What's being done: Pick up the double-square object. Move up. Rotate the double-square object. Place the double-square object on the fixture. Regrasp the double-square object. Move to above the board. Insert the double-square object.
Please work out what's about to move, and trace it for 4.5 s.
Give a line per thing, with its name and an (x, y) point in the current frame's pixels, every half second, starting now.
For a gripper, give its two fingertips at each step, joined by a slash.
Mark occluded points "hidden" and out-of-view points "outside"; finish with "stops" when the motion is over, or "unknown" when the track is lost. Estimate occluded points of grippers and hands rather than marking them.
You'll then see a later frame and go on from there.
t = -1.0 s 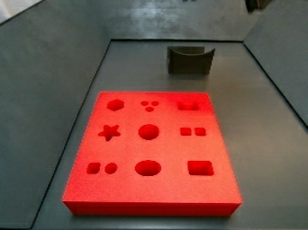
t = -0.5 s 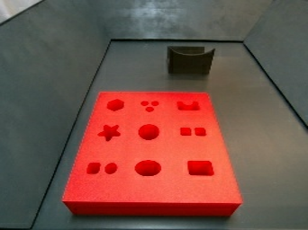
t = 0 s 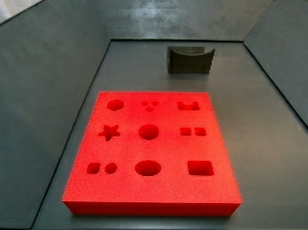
blue double-square peg: hidden hidden (152, 10) (172, 25) (194, 49) (210, 75) (212, 79) (208, 84) (203, 87) (199, 99)
gripper: outside outside outside outside (213, 43)/(183, 44) (225, 78)/(195, 79) (229, 78)/(200, 79) (222, 83)/(195, 84) (220, 84)/(193, 86) (213, 90)/(186, 91)

